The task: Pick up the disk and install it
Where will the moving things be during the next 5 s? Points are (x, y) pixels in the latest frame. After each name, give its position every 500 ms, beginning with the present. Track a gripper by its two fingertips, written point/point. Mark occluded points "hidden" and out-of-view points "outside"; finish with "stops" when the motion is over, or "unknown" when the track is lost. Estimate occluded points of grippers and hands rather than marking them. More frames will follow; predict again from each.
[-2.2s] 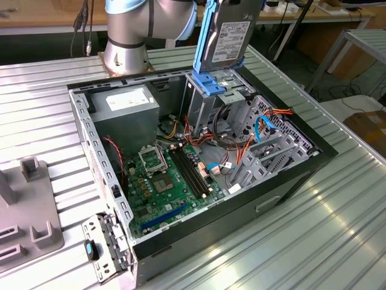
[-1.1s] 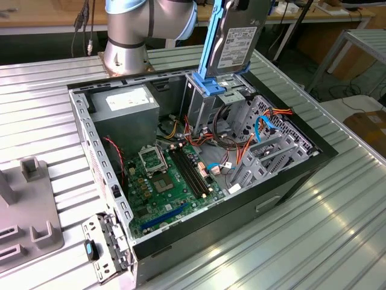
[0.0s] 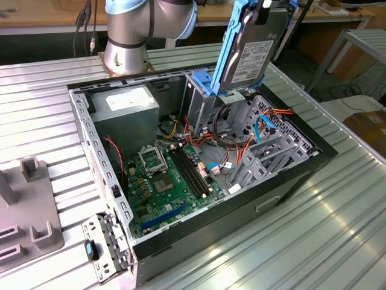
hard disk in blue caddy: (252, 47) (260, 54) (267, 61) (271, 64) (273, 66) (276, 68) (281, 73) (288, 81) (296, 81) (301, 82) (302, 85)
gripper: (247, 13)/(258, 22) (253, 17)/(265, 27) (264, 25)/(276, 36) (270, 30)/(282, 40) (270, 30)/(283, 41) (272, 31)/(285, 42) (276, 34)/(289, 45) (285, 42)/(299, 54) (296, 45)/(311, 57) (305, 44)/(319, 56) (310, 44)/(324, 55)

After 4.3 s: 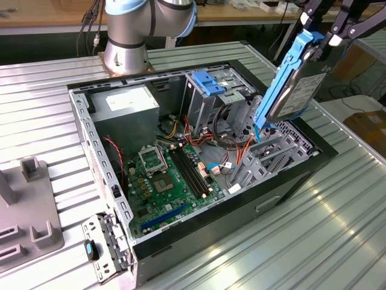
hard disk in blue caddy: (301, 80) (302, 83) (302, 86) (303, 90) (302, 93) (301, 96) (300, 97) (299, 98) (298, 99) (298, 99) (298, 103)
gripper: (303, 44)/(318, 56) (308, 44)/(323, 55) (310, 48)/(324, 60) (306, 58)/(319, 69) (306, 62)/(319, 73) (305, 63)/(318, 74) (304, 65)/(317, 76) (302, 67)/(315, 78) (302, 67)/(315, 78) (302, 67)/(315, 78) (300, 70)/(312, 81)

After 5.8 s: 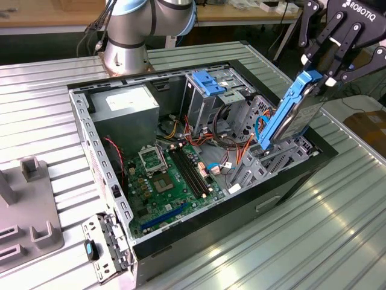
hard disk in blue caddy: (299, 111) (295, 116) (293, 119) (291, 120) (290, 121) (289, 121) (288, 122) (285, 126) (281, 131) (277, 137) (272, 143)
gripper: (303, 81)/(316, 92) (301, 86)/(313, 97) (298, 89)/(310, 100) (296, 91)/(308, 102) (295, 91)/(307, 102) (294, 91)/(305, 103) (292, 93)/(304, 105) (289, 98)/(301, 109) (285, 106)/(296, 117) (282, 114)/(292, 125) (279, 121)/(288, 132)

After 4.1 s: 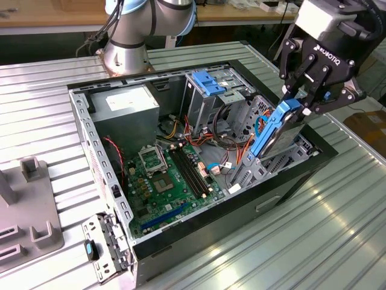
hard disk in blue caddy: (280, 132) (276, 138) (272, 144) (268, 150) (266, 153) (264, 156) (262, 159) stops
gripper: (285, 106)/(296, 118) (281, 116)/(291, 128) (277, 123)/(287, 134) (274, 129)/(283, 140) (273, 128)/(285, 141) (273, 128)/(285, 142) (273, 128)/(285, 142) (271, 123)/(289, 145) (274, 122)/(291, 144) (269, 121)/(286, 141) (269, 122)/(286, 142)

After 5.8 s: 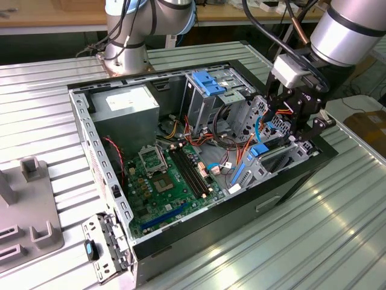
gripper: (269, 122)/(285, 142) (269, 122)/(286, 142) (272, 124)/(288, 143) (272, 124)/(288, 143) (275, 128)/(284, 140) (278, 122)/(288, 135) (275, 126)/(284, 139) (272, 123)/(281, 136) (272, 123)/(280, 136) (275, 128)/(276, 130) (276, 130)/(278, 133)

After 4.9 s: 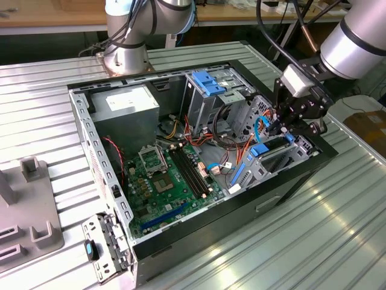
gripper: (275, 129)/(277, 131) (277, 130)/(278, 133) (278, 135)/(280, 137) (277, 135)/(279, 138) (277, 135)/(279, 137) (277, 135)/(279, 137) (277, 136)/(279, 138) (277, 136)/(279, 138) (277, 140)/(279, 142) stops

